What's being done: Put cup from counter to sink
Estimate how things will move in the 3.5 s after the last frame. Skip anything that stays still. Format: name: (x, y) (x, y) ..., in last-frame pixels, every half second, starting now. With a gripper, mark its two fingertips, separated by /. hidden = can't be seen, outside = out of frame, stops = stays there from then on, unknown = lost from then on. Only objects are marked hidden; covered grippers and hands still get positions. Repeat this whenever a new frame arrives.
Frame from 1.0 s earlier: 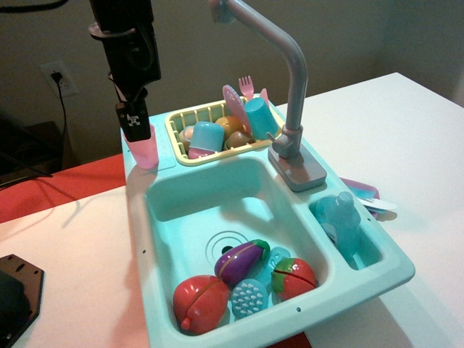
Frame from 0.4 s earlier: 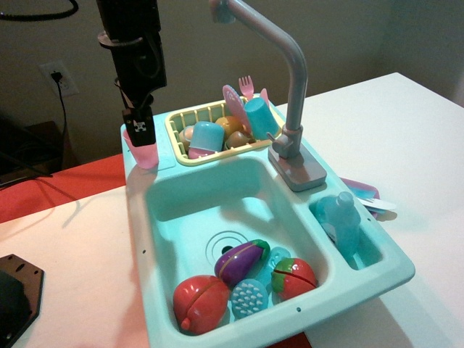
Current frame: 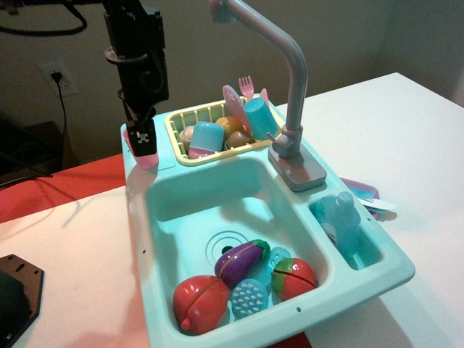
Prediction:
pink cup: (143, 147) (143, 148) (142, 149) (160, 145) (189, 138) (206, 162) (212, 194) (210, 204)
black robot gripper: (146, 154)/(141, 130) (144, 162)/(140, 139) (144, 161)/(141, 144) (163, 154)/(160, 143) (195, 145)/(191, 135) (215, 178)/(210, 164) (223, 215)/(217, 200) (223, 227)/(216, 210)

